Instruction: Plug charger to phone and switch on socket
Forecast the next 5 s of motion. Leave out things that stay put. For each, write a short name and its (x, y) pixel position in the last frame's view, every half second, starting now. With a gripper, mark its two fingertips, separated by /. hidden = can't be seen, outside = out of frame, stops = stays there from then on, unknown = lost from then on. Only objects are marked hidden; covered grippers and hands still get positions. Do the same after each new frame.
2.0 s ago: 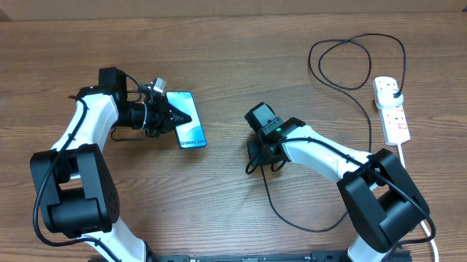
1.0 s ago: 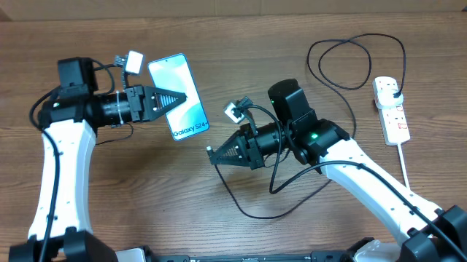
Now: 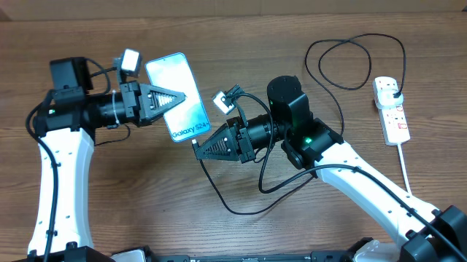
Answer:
robot's right gripper: (198, 153)/(198, 153) (198, 152)/(198, 152) (198, 152)/(198, 152) (198, 152)/(198, 152) (200, 148)/(200, 148) (201, 149)/(201, 149) (201, 149)/(201, 149) (201, 149)/(201, 149) (200, 149)/(200, 149) (201, 148)/(201, 148) (204, 145)/(204, 145)

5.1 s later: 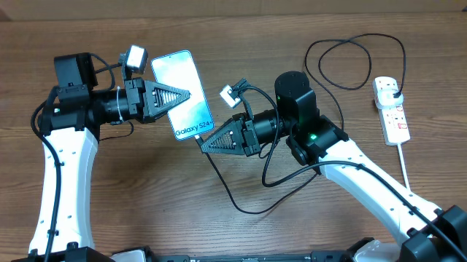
Galaxy smartphone: (182, 95) (181, 94) (180, 95) (180, 95) (180, 92) (185, 91) (188, 91) (209, 110) (210, 111) (210, 111) (208, 106)
black charger cable plug: (200, 142) (199, 140) (200, 139) (198, 138) (198, 137) (202, 136) (204, 137) (219, 159) (219, 159) (219, 159) (218, 154)
robot's left gripper: (188, 94)/(188, 94) (186, 93)/(186, 93) (185, 95)/(185, 94) (187, 95)/(187, 95) (188, 93)/(188, 93) (193, 93)/(193, 93) (195, 94)/(195, 94) (214, 109)/(214, 109) stops
robot's right gripper: (204, 145)/(204, 145) (203, 142)/(203, 142) (203, 139)/(203, 139) (199, 138)/(199, 138) (199, 136)/(199, 136) (203, 135)/(203, 135) (206, 137)/(206, 137) (216, 122)/(223, 120) (227, 141)/(231, 136) (221, 161)/(219, 151) (220, 161)/(218, 155)

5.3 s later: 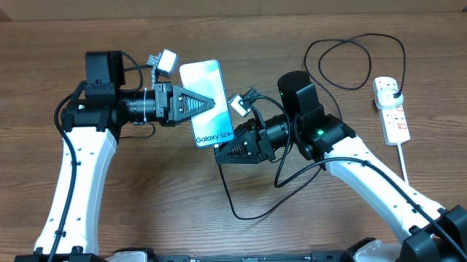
Galaxy smartphone: (207, 103) (207, 103) (206, 100) (201, 97) (201, 95) (216, 108) (215, 106) (215, 106) (214, 104) (223, 106) (224, 112)
robot's left gripper: (212, 102)/(212, 102) (211, 102)/(211, 102) (211, 99)/(211, 99) (208, 97)/(208, 97) (208, 97)/(208, 97) (220, 107)/(220, 107) (219, 105)/(219, 105) (219, 105)/(219, 105) (219, 105)/(220, 105) (204, 107)/(219, 107) (161, 116)/(194, 111)
robot's right gripper: (218, 159)/(217, 155) (216, 153)/(216, 153) (215, 151)/(215, 151) (212, 147)/(212, 147) (211, 145)/(211, 145) (212, 130)/(214, 121) (222, 137)/(221, 129) (221, 136)/(221, 126) (221, 130)/(221, 129) (227, 129)/(227, 129) (236, 125)/(236, 125)

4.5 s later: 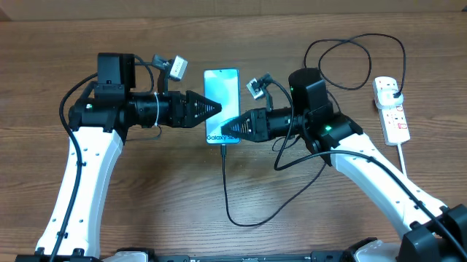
Galaxy smartphone: (223, 106) (224, 112) (226, 119) (225, 122) (222, 125) stops
robot's left gripper: (204, 107)/(219, 107) (161, 116)/(194, 111) (154, 116)/(188, 110) stops
robot's right gripper: (227, 129)/(227, 129) (236, 125)/(236, 125) (227, 137)/(227, 137) (227, 138)/(228, 138) (225, 137)/(230, 137) (223, 136)/(232, 137) (220, 136)/(235, 137) (217, 134)/(241, 139) (225, 132)/(252, 138) stops

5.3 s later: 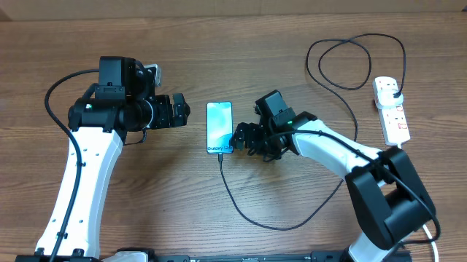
robot's right gripper: (233, 143)/(258, 150) (269, 135)/(304, 147) (335, 121)/(371, 140) (405, 105)/(431, 136) (417, 107)/(437, 137) (407, 110)/(426, 138) (405, 108)/(425, 135) (402, 109)/(423, 135) (401, 109)/(423, 135) (396, 111)/(418, 137) (390, 114)/(416, 138)

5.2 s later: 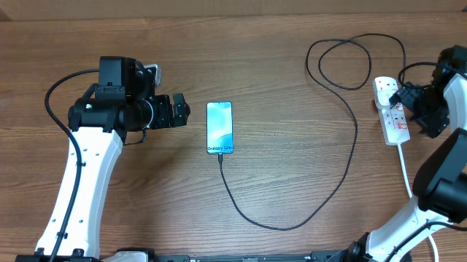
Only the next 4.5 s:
robot's left gripper: (153, 115)/(188, 110) (153, 115)/(188, 110) (153, 115)/(188, 110) (153, 115)/(188, 110) (153, 115)/(188, 110) (152, 115)/(187, 110) (144, 112)/(180, 109) (163, 120)/(194, 125) (164, 135)/(195, 142) (161, 145)/(193, 154)

